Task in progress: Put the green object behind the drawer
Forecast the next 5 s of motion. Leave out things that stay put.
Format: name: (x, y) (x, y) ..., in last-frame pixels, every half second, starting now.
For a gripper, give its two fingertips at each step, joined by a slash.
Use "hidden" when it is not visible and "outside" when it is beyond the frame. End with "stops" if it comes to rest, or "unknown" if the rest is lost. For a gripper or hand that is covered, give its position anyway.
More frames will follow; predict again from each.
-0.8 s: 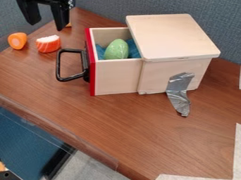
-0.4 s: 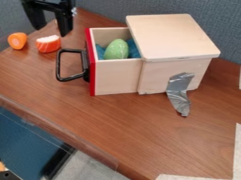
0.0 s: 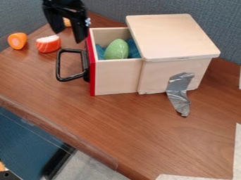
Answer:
green egg-shaped toy: (116, 51) (116, 51) (116, 51) (116, 51) (116, 51) (114, 52) (113, 52) (109, 30) (102, 13) (99, 5) (98, 10)
black robot gripper: (60, 32)/(80, 42) (78, 33)/(97, 44) (97, 35)/(114, 47) (104, 38)/(121, 51) (105, 43)/(121, 57) (105, 48)/(118, 58) (105, 51)/(116, 59) (99, 31)/(112, 39) (92, 16)/(105, 23) (90, 8)/(102, 13) (89, 13)/(101, 17)

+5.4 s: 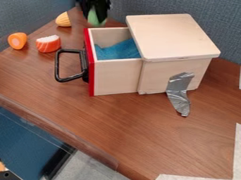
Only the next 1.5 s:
green egg-shaped toy: (97, 16) (94, 28) hidden hidden
black robot gripper: (88, 19)/(102, 22) (86, 29)/(100, 33) (84, 32)/(101, 37) (86, 28)/(105, 33)

